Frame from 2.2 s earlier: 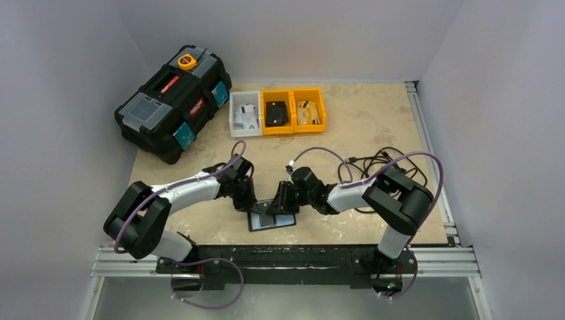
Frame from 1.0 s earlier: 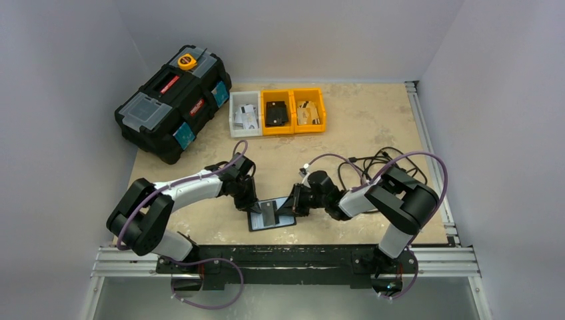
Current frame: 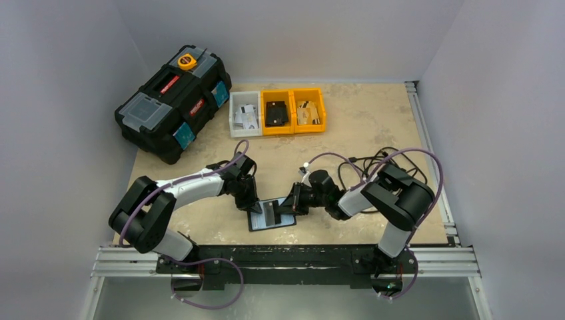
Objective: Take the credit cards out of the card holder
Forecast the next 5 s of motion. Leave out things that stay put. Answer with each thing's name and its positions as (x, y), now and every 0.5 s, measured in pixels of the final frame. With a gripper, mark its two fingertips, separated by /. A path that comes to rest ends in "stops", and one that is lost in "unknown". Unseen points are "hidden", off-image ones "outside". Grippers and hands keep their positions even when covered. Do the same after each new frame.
black credit card: (275, 212) (287, 206) (285, 196) (280, 136) (278, 120) (277, 113) stops
robot's left gripper: (260, 211)/(261, 211) (260, 211)/(261, 211) (245, 198)/(267, 193) (235, 199)/(260, 195) (232, 200)/(257, 197) (232, 200)/(257, 197) (227, 198)/(253, 192) (226, 201)/(250, 193) (225, 203)/(250, 195) stops
robot's right gripper: (276, 210)/(277, 211) (290, 204)/(291, 204) (289, 194)/(289, 195) (284, 135)/(285, 136) (281, 112)/(282, 112) (277, 107)/(286, 112) (286, 132)/(299, 136) (270, 191)/(282, 191) (260, 212)/(272, 210) (257, 213)/(268, 211) (260, 213)/(266, 212)

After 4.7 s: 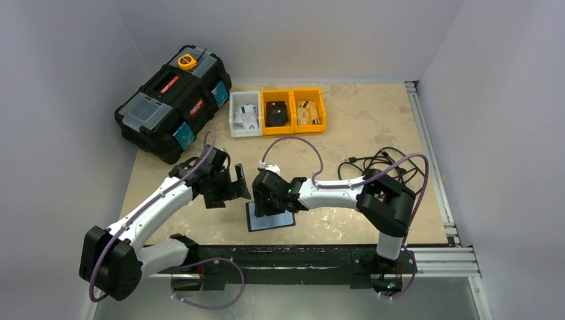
robot's left gripper: (225, 205)/(250, 197) (230, 209)/(251, 202) (245, 214)/(254, 211) (250, 216)/(257, 214) (253, 216)/(254, 216) (257, 213)/(257, 213) (263, 210)/(269, 208) (269, 210)/(277, 208) (267, 209)/(275, 207) (263, 208)/(275, 205) (261, 206)/(268, 205)
robot's right gripper: (257, 213)/(268, 211) (263, 213)/(266, 212) (264, 213)/(266, 213) (264, 213)/(266, 213) (263, 212)/(265, 212) (264, 206)/(273, 206) (278, 204)/(288, 204) (283, 203)/(294, 204) (284, 203)/(294, 204) (287, 204)/(297, 204) (280, 205)/(288, 205)

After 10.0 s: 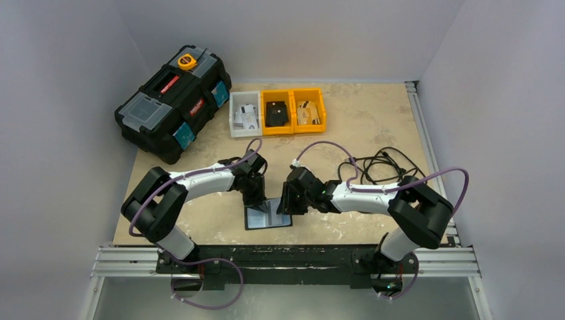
silver credit card: (271, 213) (269, 213) (260, 215) (259, 215) (259, 214) (259, 214) (260, 214) (263, 213) (267, 212) (272, 211) (278, 210)
robot's left gripper: (267, 210)/(267, 210) (267, 210)/(267, 210) (251, 199)/(254, 199) (244, 202)/(247, 201) (252, 206)/(253, 206) (250, 211)/(251, 211) (252, 211)/(253, 210) (254, 210)/(254, 210) stops
robot's right gripper: (278, 211)/(283, 212) (275, 208)/(279, 209) (261, 203)/(266, 203) (251, 207)/(258, 207) (263, 211)/(268, 211) (263, 211)/(268, 212) (264, 213)/(267, 213) (268, 211)/(269, 211) (272, 210)/(273, 210) (276, 210)/(277, 210) (282, 207)/(282, 207)

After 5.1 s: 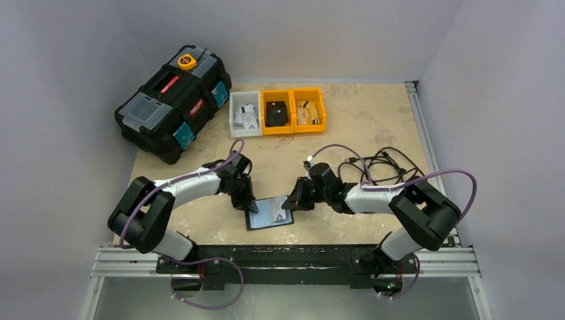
silver credit card: (279, 210) (283, 202) (280, 194) (274, 187) (271, 180) (257, 147) (244, 116) stops
robot's left gripper: (256, 210)/(257, 210) (251, 204)/(258, 202) (260, 194)/(273, 190) (270, 189)/(275, 186) (271, 186)/(271, 186) (255, 145)/(255, 144) (240, 116)/(240, 115) (243, 114)/(246, 112) (241, 110)/(251, 106) (240, 124)/(253, 118) (239, 175)/(256, 171)
robot's right gripper: (283, 206)/(284, 206) (288, 202)/(288, 202) (286, 188)/(286, 189) (278, 184)/(278, 184) (279, 178)/(289, 187) (292, 174)/(309, 181) (300, 173)/(320, 179) (302, 176)/(322, 182) (303, 178)/(324, 183) (307, 173)/(329, 178) (285, 189)/(308, 190)

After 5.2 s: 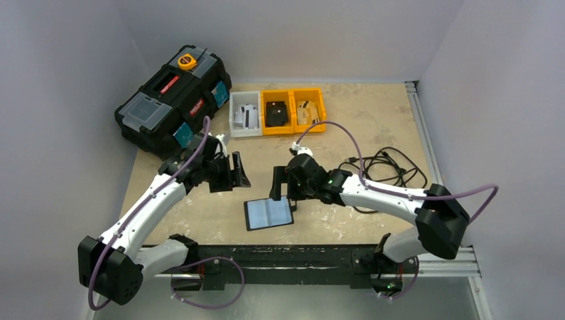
robot's left gripper: (233, 188)/(249, 184) (223, 196)/(240, 191) (220, 199)/(237, 192) (224, 202)/(238, 195) (240, 211)/(245, 209) (248, 218)/(253, 216) (253, 216)/(254, 216) (257, 212)/(258, 212) (258, 206)/(259, 206) (259, 208)/(264, 206) (259, 206)/(270, 203)
robot's right gripper: (271, 195)/(294, 194) (255, 205)/(271, 202) (251, 215)/(267, 210) (256, 216)/(266, 212) (263, 213)/(267, 212) (264, 213)/(267, 212) (264, 213)/(267, 212) (260, 213)/(267, 212) (264, 207)/(276, 206) (278, 204)/(296, 204) (280, 202)/(295, 202)

